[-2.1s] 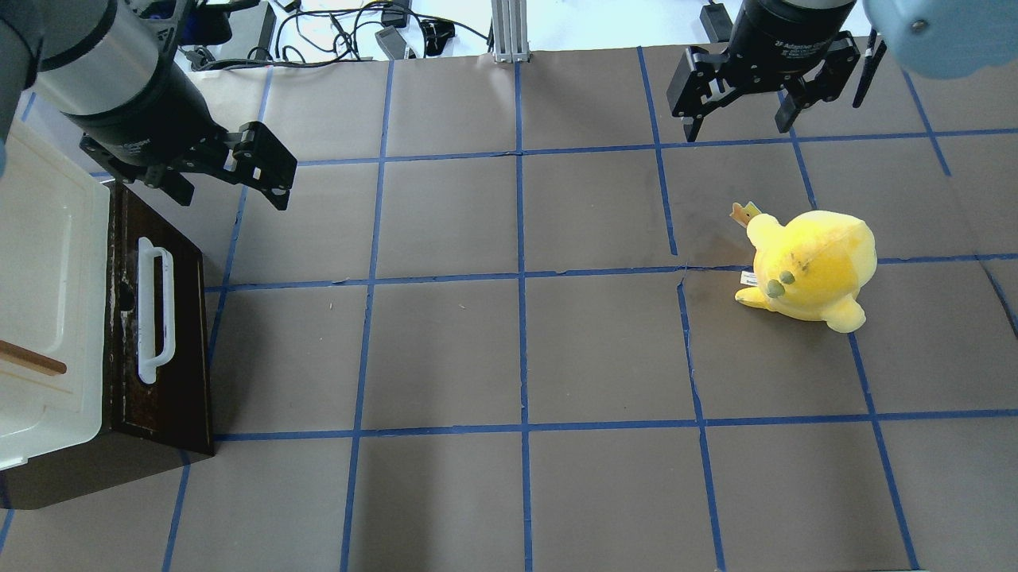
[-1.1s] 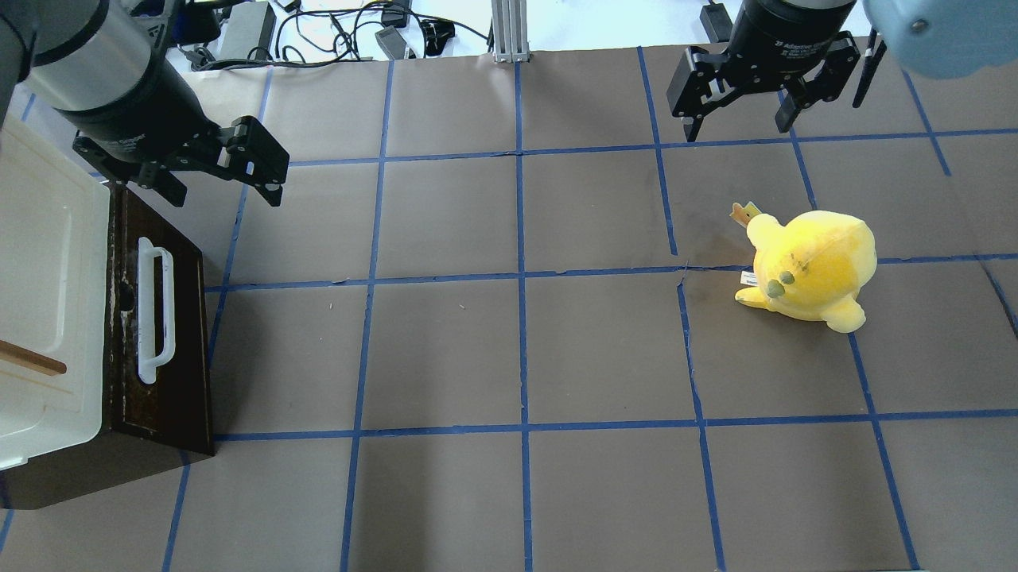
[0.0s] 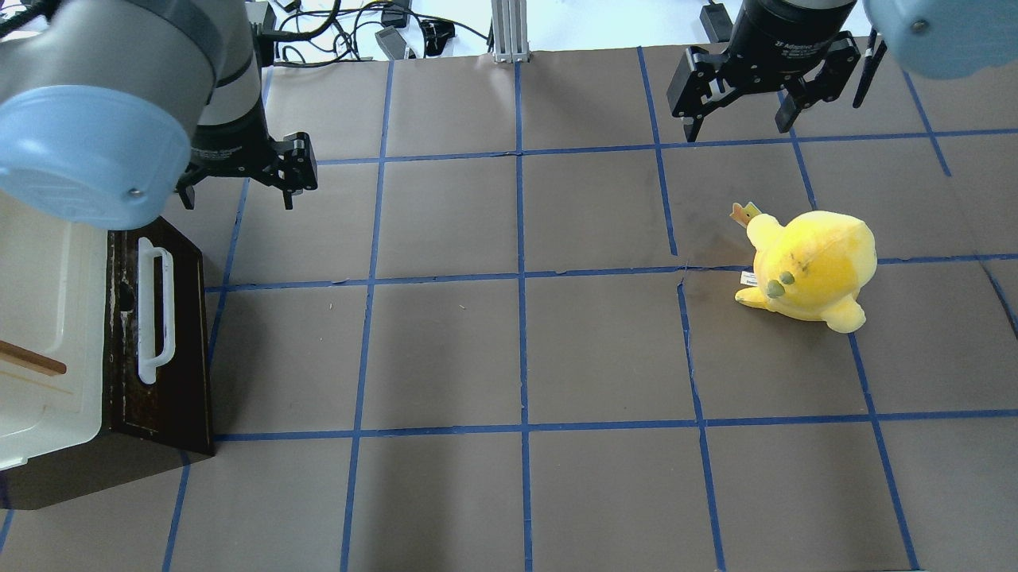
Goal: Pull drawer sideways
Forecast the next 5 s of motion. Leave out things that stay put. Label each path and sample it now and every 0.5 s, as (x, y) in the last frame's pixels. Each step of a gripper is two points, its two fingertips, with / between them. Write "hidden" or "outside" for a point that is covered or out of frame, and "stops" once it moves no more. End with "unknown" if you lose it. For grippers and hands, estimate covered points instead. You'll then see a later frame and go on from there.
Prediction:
robot's left gripper: (188, 207)/(274, 209) (153, 230)/(231, 245) (145, 241)/(213, 268) (161, 252)/(217, 285) (161, 263)/(211, 298) (158, 261)/(205, 298) (148, 268)/(196, 304) (143, 276)/(191, 311) (144, 286)/(176, 310) stops

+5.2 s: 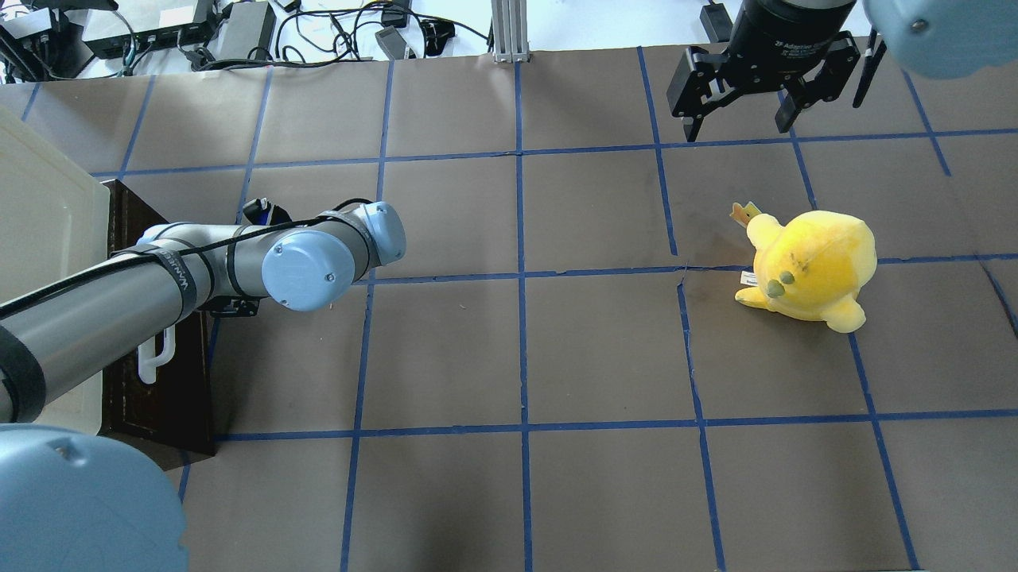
robot's left gripper: (147, 290)/(171, 307) (148, 291)/(169, 305) (150, 293)/(167, 305) (151, 292)/(165, 302) (152, 292)/(164, 301) (153, 290)/(165, 299) (158, 286)/(170, 295) (163, 287)/(175, 295) (172, 287)/(184, 295) (191, 289)/(202, 298) (201, 289)/(212, 297)

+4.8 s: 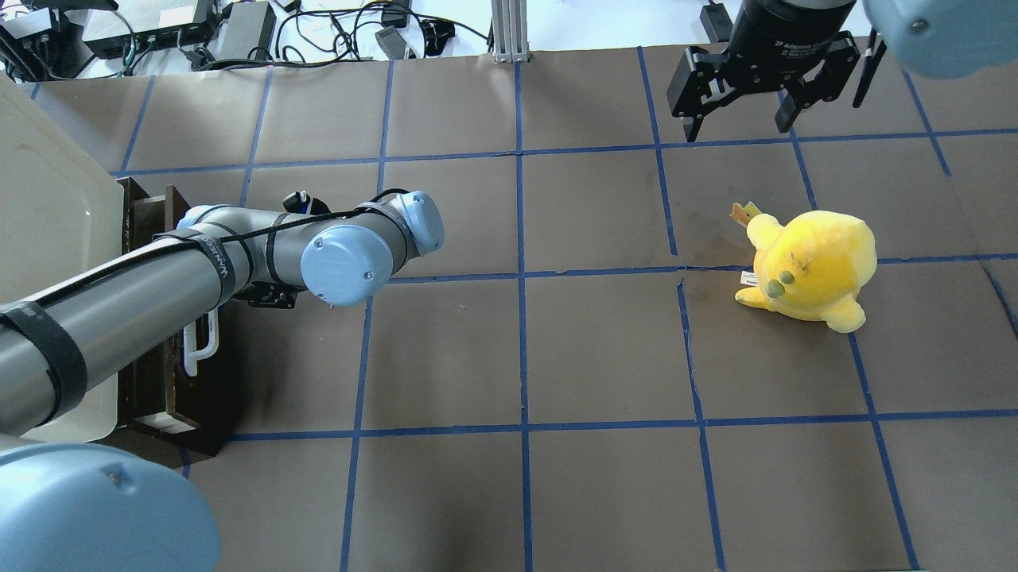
robot's left gripper: (199, 289)/(211, 297) (202, 289)/(213, 297) (203, 285)/(215, 293) (211, 278)/(224, 286) (218, 279)/(231, 287) (228, 277)/(240, 285) (220, 268)/(252, 289) (214, 249)/(271, 281) (238, 212)/(309, 239) (251, 169)/(332, 189) (221, 141)/(308, 162)

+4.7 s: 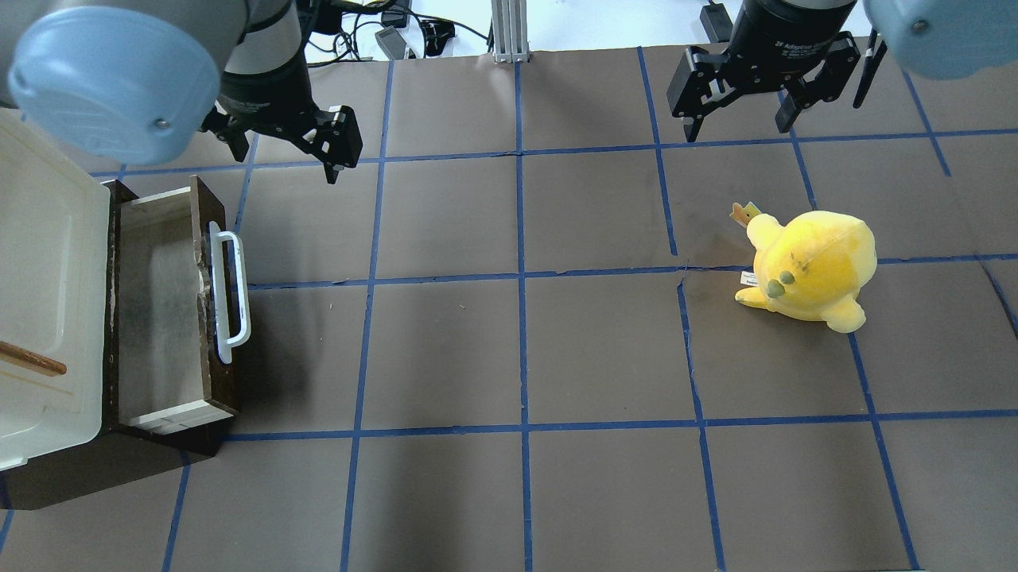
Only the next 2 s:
robot's left gripper: (246, 156)/(329, 175) (214, 144)/(301, 162) (207, 137)/(294, 145) (169, 158)/(257, 154) (159, 182)/(249, 175)

